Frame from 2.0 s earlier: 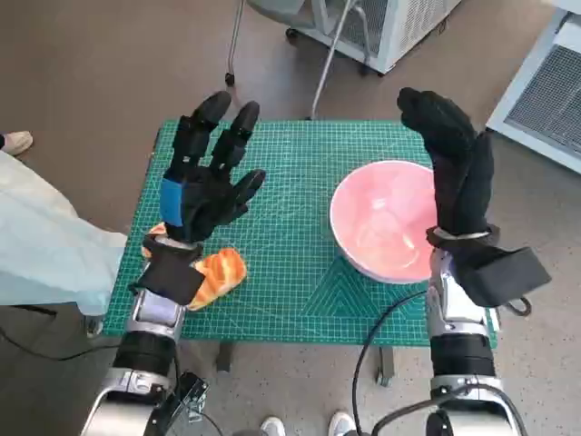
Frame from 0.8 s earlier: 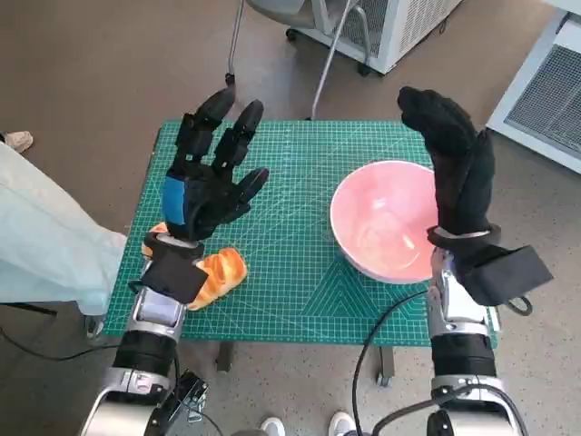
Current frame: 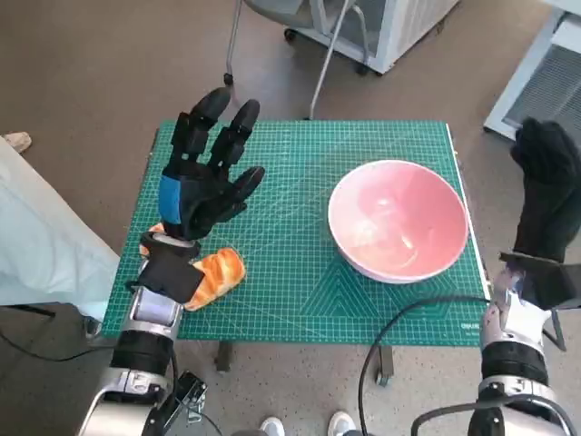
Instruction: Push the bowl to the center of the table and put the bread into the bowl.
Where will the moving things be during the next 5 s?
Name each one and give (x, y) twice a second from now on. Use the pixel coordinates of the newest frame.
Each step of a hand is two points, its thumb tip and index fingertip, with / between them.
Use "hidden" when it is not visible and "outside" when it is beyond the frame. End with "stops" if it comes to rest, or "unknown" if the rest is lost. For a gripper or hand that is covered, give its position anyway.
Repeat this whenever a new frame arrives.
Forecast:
pink bowl: (399, 222) (399, 222) (390, 222) (367, 216) (340, 210) (328, 207) stops
left robot hand: (261, 169)/(255, 102) (259, 168)/(253, 103) (243, 171)/(237, 104) (228, 175)/(218, 108) (213, 179)/(199, 112) (202, 200)/(191, 128) (193, 232)/(190, 153) (184, 264)/(189, 177) (192, 303)/(209, 220) (200, 315)/(221, 235) (211, 314)/(229, 241)
right robot hand: (579, 162)/(551, 124) (565, 183)/(525, 157) (533, 188)/(491, 165) (505, 176)/(463, 156) (479, 161)/(437, 144) (475, 143)/(431, 122) (485, 123)/(437, 93) (495, 104)/(444, 64) (468, 134)/(401, 81) stops

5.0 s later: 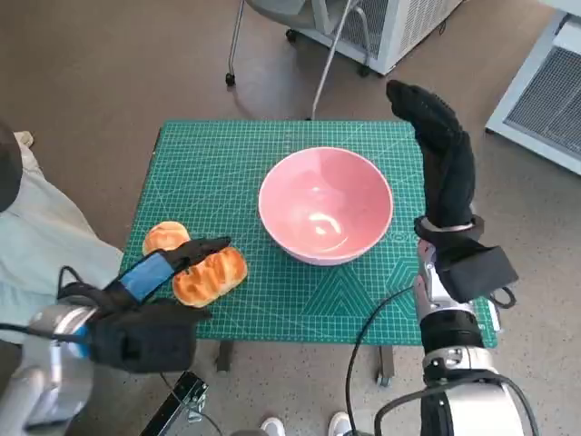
long ridged bread: (211, 277) (211, 277) (212, 276) (210, 275) (207, 210) (234, 141) (305, 138) (336, 165) (325, 205) (317, 225) (312, 222)
left robot hand: (211, 314)/(229, 241) (219, 307)/(231, 243) (221, 298)/(239, 246) (219, 296)/(238, 257) (220, 238)/(232, 197) (247, 181)/(260, 137) (314, 173)/(335, 138) (343, 192)/(364, 165) (331, 210)/(364, 171) (320, 215)/(355, 156) (259, 201)/(288, 120)
right robot hand: (466, 134)/(399, 84) (467, 137)/(399, 86) (468, 138)/(399, 87) (469, 142)/(400, 91) (469, 142)/(399, 92) (470, 142)/(400, 92) (473, 142)/(403, 92) (482, 147)/(413, 96) (491, 149)/(423, 97) stops

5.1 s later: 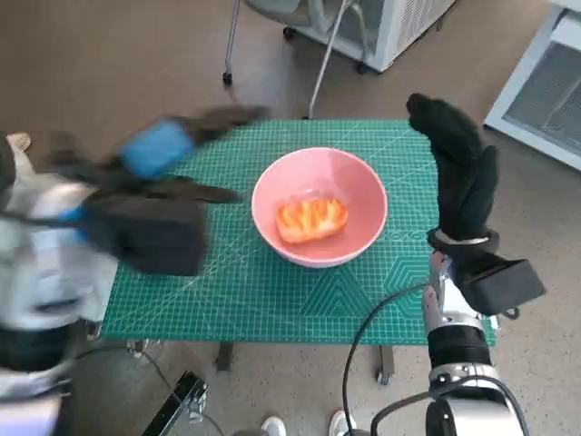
round bread bun: hidden (168, 245) (168, 245) (168, 245) (168, 245) (168, 245) (174, 228) (188, 186) (201, 144) (283, 138) (323, 185)
left robot hand: (240, 197)/(267, 112) (134, 236)/(157, 156) (120, 264)/(150, 185) (137, 266)/(161, 193) (153, 268)/(174, 203) (160, 268)/(186, 217) (169, 249)/(199, 206) (180, 211)/(211, 163) (192, 173)/(224, 121) (270, 167)/(310, 120) (308, 205)/(350, 175)

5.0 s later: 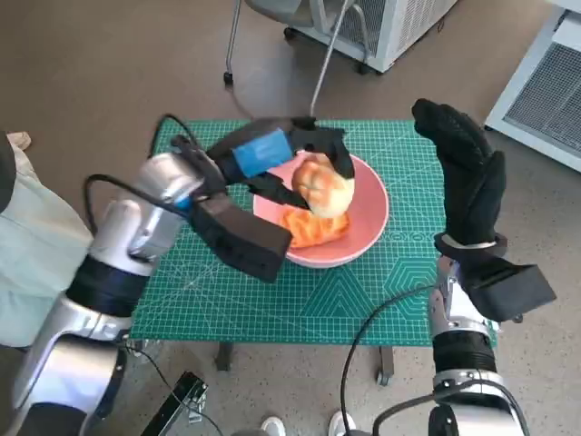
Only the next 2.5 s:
round bread bun: (323, 185) (321, 202) (340, 226) (340, 233) stops
left robot hand: (308, 205)/(350, 175) (309, 223)/(349, 187) (308, 225)/(344, 164) (305, 212)/(330, 132) (290, 186)/(301, 99) (273, 170)/(275, 87)
right robot hand: (499, 154)/(427, 103) (508, 160)/(436, 107) (509, 159)/(437, 107) (509, 149)/(436, 97) (509, 131)/(435, 81) (509, 120)/(436, 71)

